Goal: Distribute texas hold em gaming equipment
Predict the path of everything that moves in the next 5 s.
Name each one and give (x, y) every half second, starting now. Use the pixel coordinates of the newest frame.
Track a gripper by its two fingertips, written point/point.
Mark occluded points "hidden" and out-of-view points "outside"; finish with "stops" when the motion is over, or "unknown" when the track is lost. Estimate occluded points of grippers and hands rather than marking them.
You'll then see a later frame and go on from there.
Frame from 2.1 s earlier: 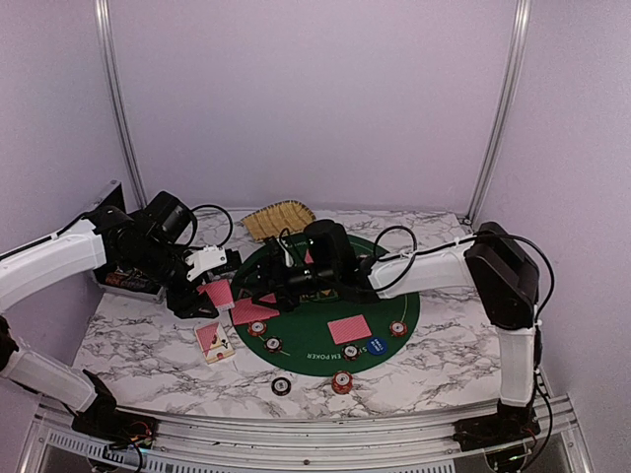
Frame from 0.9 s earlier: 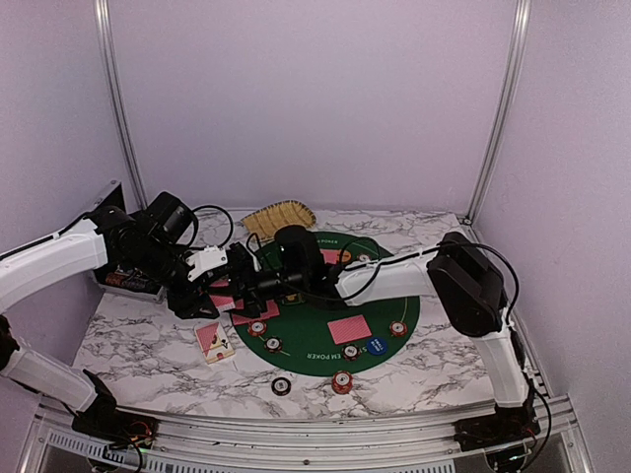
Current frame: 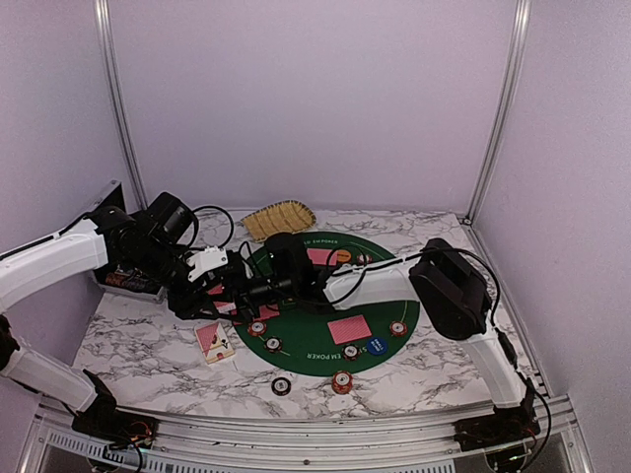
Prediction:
red-backed playing card: (218, 295) (228, 293) (241, 290) (256, 298) (296, 263) (312, 246) (315, 254) (317, 258) stops
robot's right gripper: (200, 297)/(214, 313) (216, 291)/(226, 303) (234, 285)/(238, 290) (251, 290)/(252, 291) (293, 258)/(293, 258) (315, 237)/(315, 238) (319, 246)/(320, 247) (323, 243)/(328, 247) (320, 222)/(341, 234) (277, 273)/(302, 284) (245, 280)/(267, 293)

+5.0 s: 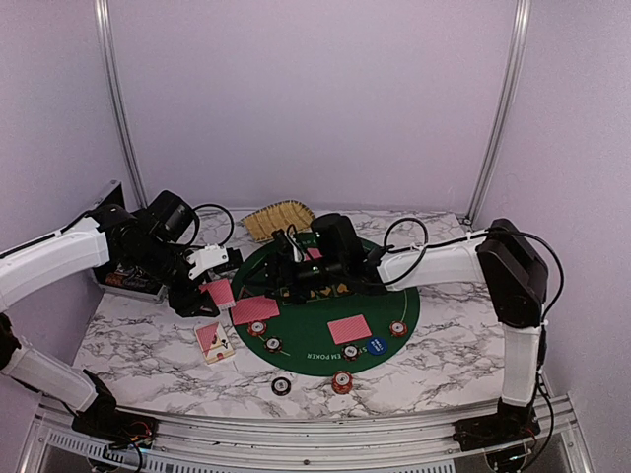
red-backed playing card: (218, 293) (218, 293) (218, 292) (220, 291) (220, 291) (224, 291) (231, 289) (240, 288) (257, 282) (302, 304) (333, 322)
robot's right gripper: (244, 281)/(266, 294) (238, 278)/(255, 294) (224, 286)/(241, 304) (211, 288)/(227, 307) (196, 291)/(211, 310) (209, 291)/(222, 308) (223, 287)/(232, 299) (234, 284)/(237, 289) (249, 278)/(250, 279) (296, 294)/(296, 294) (334, 313)/(334, 313)

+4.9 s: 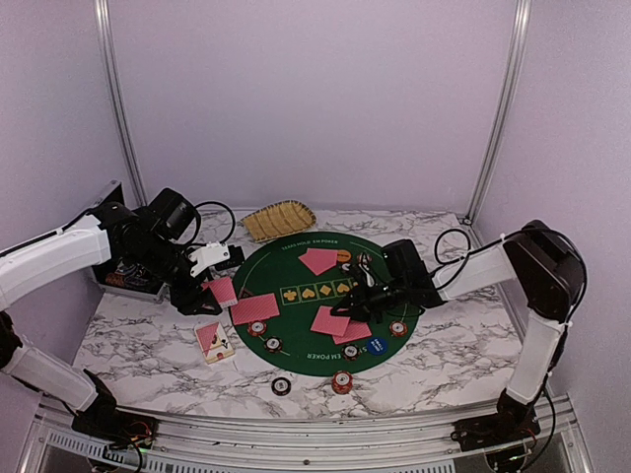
red-backed playing card: (330, 321) (341, 325) (349, 325) (348, 326) (348, 326) (349, 328) (352, 332) stops
robot's right gripper: (331, 312)/(332, 313) (342, 317)/(342, 317) (350, 318)/(355, 321) (353, 296)/(366, 299) (323, 302)/(335, 304) (325, 312)/(336, 314) (339, 323)/(349, 324) (294, 291)/(318, 297) (237, 292)/(256, 307) (224, 287)/(239, 307) (207, 289)/(223, 309)

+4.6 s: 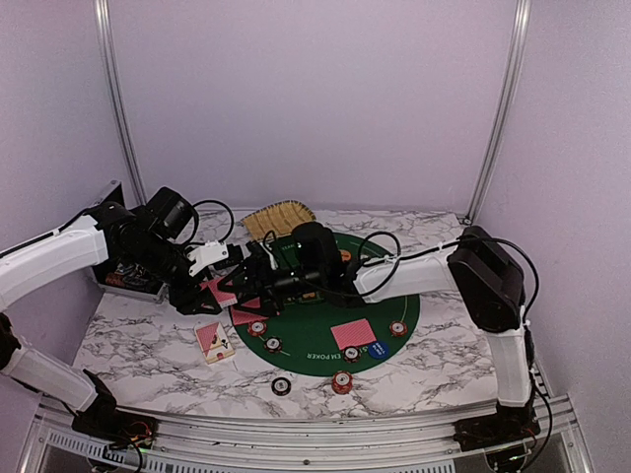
red-backed ten of clubs card: (219, 290) (219, 290) (219, 290) (224, 290) (233, 290) (244, 290) (276, 283) (298, 254) hidden hidden hidden
robot's right gripper: (219, 288)/(234, 307) (203, 288)/(218, 307) (206, 292)/(221, 310) (217, 289)/(228, 302) (227, 286)/(233, 292) (241, 289)/(242, 290) (274, 281)/(274, 281) (299, 240)/(299, 240) (300, 258)/(300, 258) (298, 285)/(298, 285) (290, 299)/(291, 294)

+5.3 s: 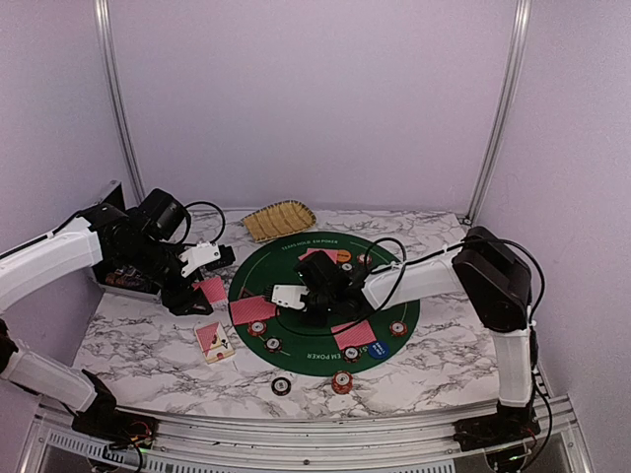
red-backed ten of clubs card: hidden (296, 312) (296, 312) (292, 302) (290, 299) (290, 298) (291, 298) (292, 299) stops
robot's right gripper: (298, 306)/(299, 300) (299, 322)/(303, 303) (302, 330)/(308, 307) (301, 310)/(310, 290) (297, 300)/(309, 280) (273, 264)/(288, 252) (271, 280)/(288, 269) (268, 290)/(284, 278) (276, 291)/(292, 279) (283, 286)/(299, 275) (302, 209)/(326, 213)

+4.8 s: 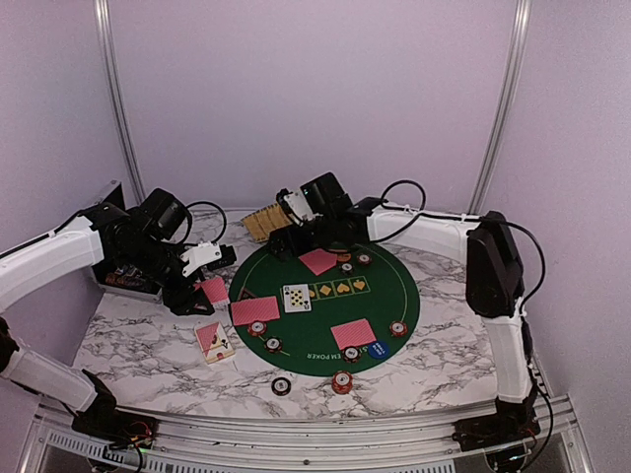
red-backed playing card: (211, 290) (211, 290) (211, 289) (213, 288) (213, 288) (213, 287) (214, 287) (216, 287) (224, 286) (235, 284) (254, 275)
robot's right gripper: (270, 249)/(300, 239) (318, 210)/(336, 222) (275, 238)/(292, 253) (238, 277)/(258, 294) (220, 277)/(237, 296) (206, 282)/(222, 301) (198, 288)/(213, 307) (209, 285)/(221, 301) (222, 281)/(229, 289) (233, 279)/(238, 284) (253, 267)/(254, 267)

